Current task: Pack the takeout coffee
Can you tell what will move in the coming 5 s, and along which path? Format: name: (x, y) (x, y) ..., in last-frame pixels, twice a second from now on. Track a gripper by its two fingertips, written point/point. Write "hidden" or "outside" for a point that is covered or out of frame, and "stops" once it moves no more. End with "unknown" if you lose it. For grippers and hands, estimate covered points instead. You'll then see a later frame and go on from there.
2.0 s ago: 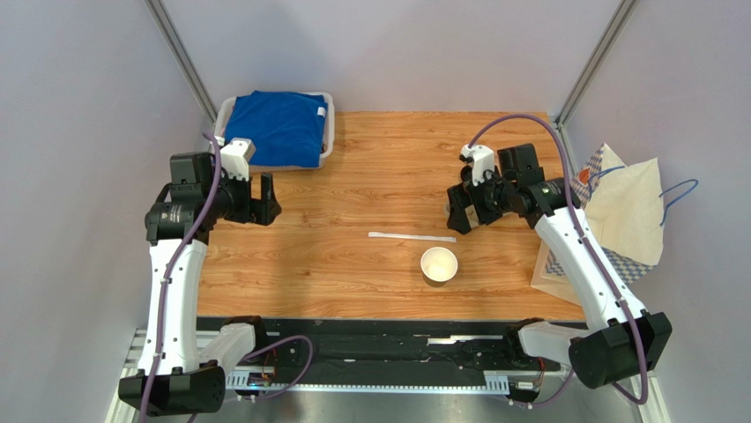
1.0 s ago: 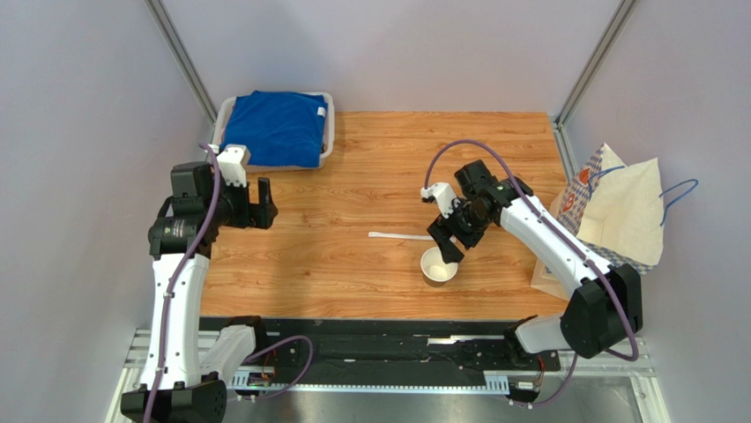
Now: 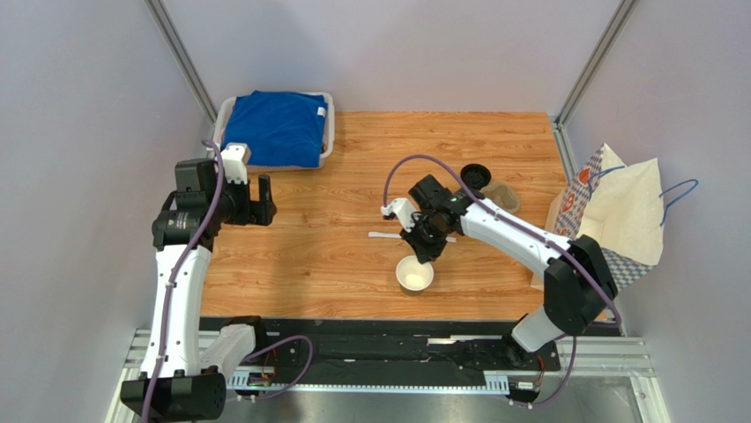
paper coffee cup: (414, 275) (389, 249) stops
black cup lid: (475, 176) (475, 176) (475, 176) (475, 176) (475, 176) (474, 175) (454, 144) (417, 114) (402, 136) (387, 139) (376, 141)
robot's left gripper: (241, 206)/(275, 209) (240, 206)/(274, 210) (242, 206)/(275, 210) (244, 203)/(277, 207) (245, 202)/(277, 206) (245, 201)/(278, 205) (251, 173)/(284, 183) (269, 120)/(297, 141) (333, 157)/(342, 157) (358, 159)/(358, 157) (362, 152)/(360, 150)
robot's right gripper: (421, 261)/(421, 261) (396, 235)/(396, 235) (400, 211)/(418, 195) (449, 165)/(463, 158) (456, 179)/(468, 171) (461, 183)/(466, 179) (444, 144)/(444, 144) (417, 110)/(417, 110) (409, 138)/(409, 138) (388, 156)/(388, 156) (376, 160)/(376, 160)

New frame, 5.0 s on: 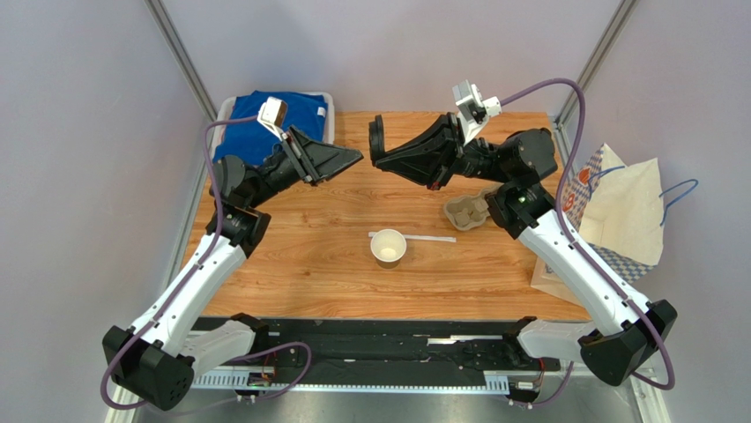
black cup lid: (377, 141) (371, 142) (370, 141) (378, 157) (379, 198) (380, 234) (385, 244) stops
robot's left gripper: (362, 153)/(360, 150) (365, 152)/(364, 152) (364, 150)/(364, 150) (368, 159)/(368, 159) (362, 190)/(362, 190) (367, 237)/(367, 237) (377, 231)/(377, 231) (379, 232)/(379, 232) (381, 230)/(381, 230) (382, 232)/(382, 232) (379, 229)/(384, 235)
robot's right gripper: (377, 160)/(377, 160) (371, 164)/(371, 163) (369, 164)/(369, 164) (375, 182)/(380, 151) (422, 183)/(449, 163) (425, 240)/(450, 224) (424, 239)/(443, 238) stops

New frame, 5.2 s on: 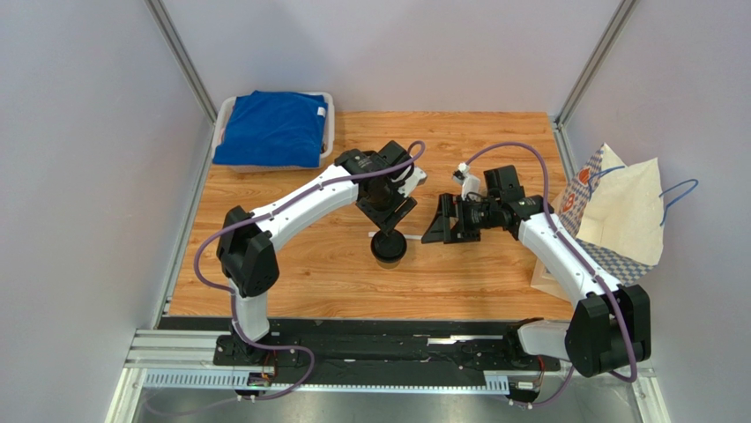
robot's left gripper: (375, 219)/(391, 234) (376, 214)/(384, 222) (392, 233)/(392, 233) (389, 236)/(389, 236) (385, 238)/(385, 238) (385, 238)/(385, 238) (387, 241)/(387, 241) (387, 242)/(387, 242) (388, 234)/(388, 234) stops
robot's right gripper: (422, 241)/(443, 241) (413, 233)/(422, 233) (393, 238)/(394, 238) (388, 238)/(389, 238) (387, 239)/(387, 239) (389, 242)/(389, 242) (391, 244)/(391, 244) (392, 244)/(392, 244) (391, 244)/(391, 244) (391, 250)/(391, 250) (388, 257)/(388, 257)

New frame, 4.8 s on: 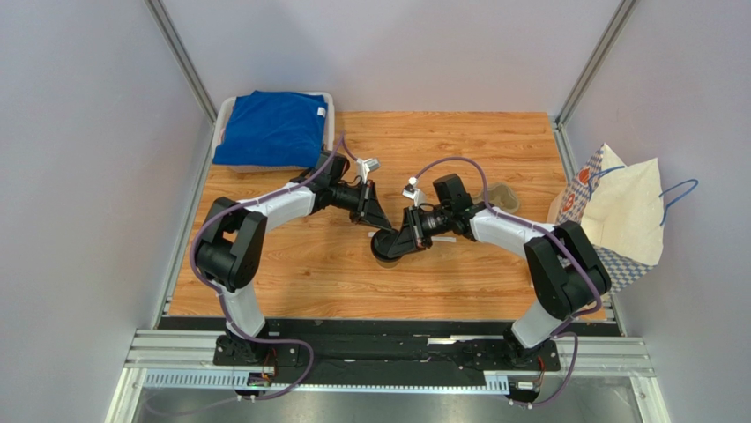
robot's left gripper: (392, 228)/(392, 228) (391, 231)/(391, 231) (389, 236)/(389, 236) (374, 203)/(381, 202) (371, 227)/(379, 223) (370, 245)/(377, 242) (368, 250)/(374, 247) (384, 228)/(385, 228) (384, 234)/(384, 234) (385, 233)/(386, 233) (376, 217)/(377, 216)
robot's right gripper: (388, 255)/(389, 255) (389, 257)/(390, 258) (401, 259)/(402, 259) (403, 253)/(408, 254) (400, 249)/(407, 251) (398, 246)/(406, 247) (404, 233)/(413, 235) (390, 228)/(393, 230) (389, 240)/(391, 241) (387, 238)/(390, 239) (397, 228)/(401, 229)

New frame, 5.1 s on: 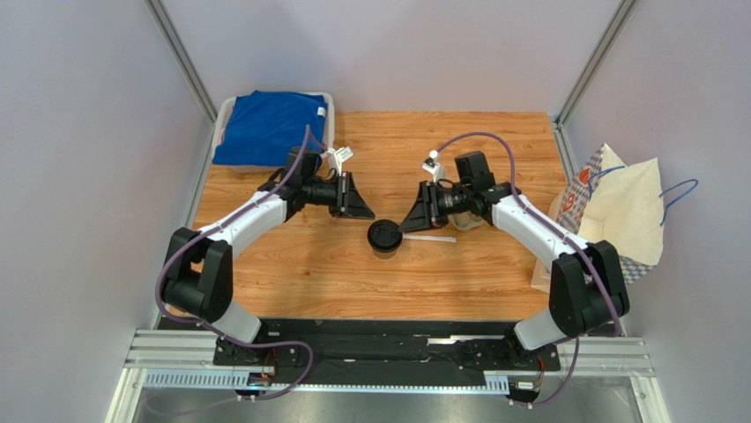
robot's left gripper: (374, 217)/(375, 217) (364, 232)/(367, 231) (367, 232)/(370, 231) (367, 232)/(370, 231) (368, 232)/(370, 231) (370, 231)/(371, 231) (371, 231)/(372, 231) (370, 227)/(372, 226) (366, 228)/(371, 227) (359, 216)/(367, 214) (328, 192)/(338, 190)
robot's right gripper: (399, 229)/(403, 230) (403, 240)/(407, 242) (402, 241)/(406, 243) (401, 238)/(406, 240) (400, 236)/(404, 238) (400, 238)/(402, 239) (400, 239)/(401, 240) (400, 238)/(403, 240) (401, 239)/(406, 242) (401, 230)/(414, 233) (407, 250)/(418, 231)

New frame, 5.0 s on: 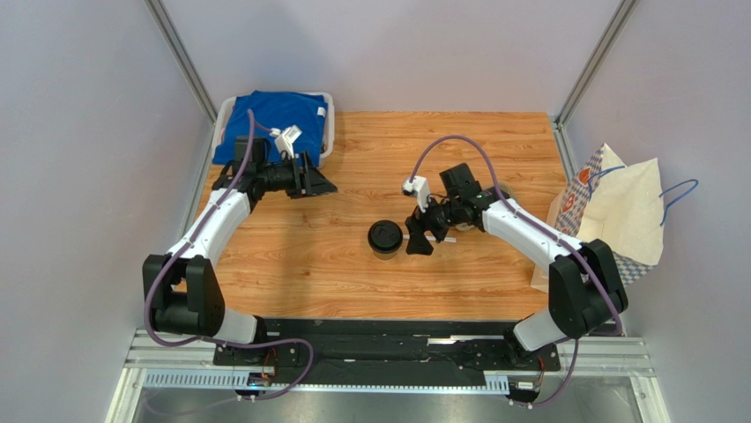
paper coffee cup: (385, 239) (381, 239) (368, 231) (351, 220) (335, 208) (330, 205) stops
black cup lid: (385, 236) (381, 236) (368, 227) (351, 216) (335, 204) (330, 200) hidden hidden (330, 200) (330, 200) hidden
white wrapped straw: (412, 237) (412, 237) (412, 237) (412, 236) (412, 235) (412, 234) (412, 234) (412, 234) (412, 235) (403, 232) (375, 216)
robot's left gripper: (327, 191)/(336, 188) (311, 183)/(320, 180) (301, 180)/(310, 177) (292, 179)/(301, 174) (287, 180)/(296, 175) (290, 179)/(304, 180) (328, 196)/(343, 210) (382, 216)/(389, 235) (411, 226)/(413, 241) (402, 239)/(402, 240) (373, 199)/(373, 199)
robot's right gripper: (407, 252)/(417, 232) (392, 266)/(398, 243) (372, 251)/(381, 232) (348, 240)/(359, 222) (335, 228)/(347, 210) (396, 193)/(412, 170) (493, 197)/(525, 180) (492, 237)/(520, 223) (497, 240)/(527, 227) (502, 238)/(532, 225) (521, 227)/(556, 215)

